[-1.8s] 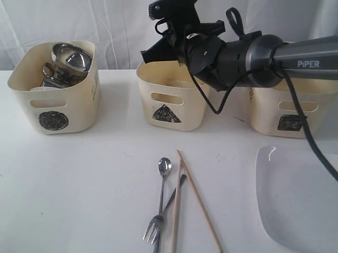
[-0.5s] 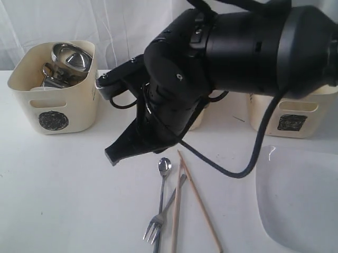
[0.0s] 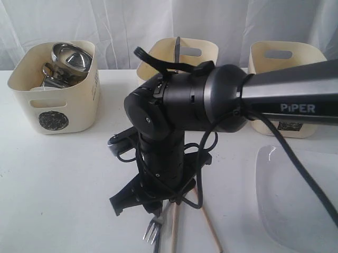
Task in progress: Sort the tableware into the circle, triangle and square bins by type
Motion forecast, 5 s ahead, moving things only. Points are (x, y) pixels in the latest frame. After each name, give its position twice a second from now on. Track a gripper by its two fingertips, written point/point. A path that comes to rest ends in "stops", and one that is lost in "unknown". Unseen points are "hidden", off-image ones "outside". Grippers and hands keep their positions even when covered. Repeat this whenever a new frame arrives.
wooden chopstick: (177, 207) (177, 207) (177, 207) (151, 142) (131, 20) (172, 37) (183, 64) (182, 66) (181, 67) stops
long metal spoon: (162, 201) (159, 202) (153, 202) (148, 202) stops
black robot gripper: (156, 213)/(177, 206) (165, 207)/(182, 203) (170, 203)/(181, 201) (146, 132)/(151, 132) outside (170, 25)/(176, 25) (179, 53)/(187, 53) (181, 102)/(195, 99) (184, 151)/(203, 145) (187, 197)/(210, 188) (193, 197)/(208, 191)

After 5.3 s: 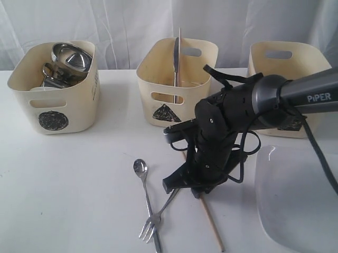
wooden chopstick: (202, 200) (203, 204) (181, 118) (174, 52) hidden hidden hidden hidden hidden hidden hidden
long metal spoon: (148, 202) (148, 202) (148, 202) (148, 202) (148, 202) (148, 202) (148, 202) (148, 202) (144, 202) (125, 178) (113, 106)
metal table knife: (176, 71) (174, 90) (173, 95) (173, 95) hidden hidden hidden hidden hidden hidden hidden
black robot gripper: (197, 197)/(207, 193) (197, 202)/(204, 199) (176, 114)/(182, 114) (170, 52)/(177, 52) (173, 88)/(185, 86) (155, 156)/(171, 152) (147, 197)/(162, 194) (144, 203)/(160, 200) (138, 202)/(149, 200) (121, 177)/(127, 176) (111, 110)/(117, 110)

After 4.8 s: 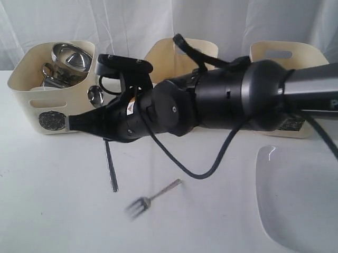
wooden chopstick: (175, 71) (175, 71) (175, 71) (176, 72) hidden hidden (173, 87) stops
long metal spoon: (105, 136) (129, 47) (178, 53) (182, 84) hidden hidden (169, 87) stops
metal fork: (152, 199) (192, 226) (192, 226) (192, 226) (193, 225) (195, 223) (197, 222) (189, 157) (173, 49) (172, 53) (176, 85)
black robot gripper: (103, 138)/(109, 138) (128, 55)/(134, 55) (177, 51)/(185, 51) (180, 78)/(193, 78) (175, 117)/(189, 115) (179, 158)/(190, 156) (183, 198)/(190, 196) (179, 154)/(185, 153) (169, 53)/(175, 53) (202, 38)/(212, 37) (246, 44)/(260, 42)

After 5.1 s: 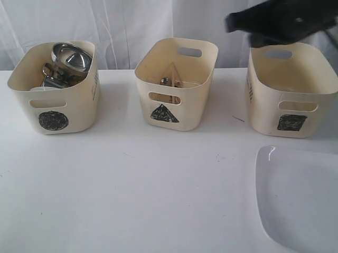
white square plate: (309, 199) (309, 199) (309, 199) (309, 199) (287, 214) (270, 226) (258, 226) (243, 223) (229, 220) (223, 216) (204, 130)
black robot gripper: (255, 45)/(269, 43) outside outside outside (308, 174)/(312, 183) (281, 181)/(285, 189) (267, 177)/(271, 186) (261, 172)/(266, 181) (256, 168)/(262, 177) (255, 166)/(260, 175) (253, 71)/(257, 81)

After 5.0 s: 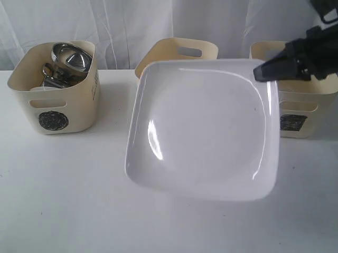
white square plate: (204, 130) (256, 57) (296, 18) (318, 32) (304, 49) (300, 59) (300, 67) (300, 70) stops

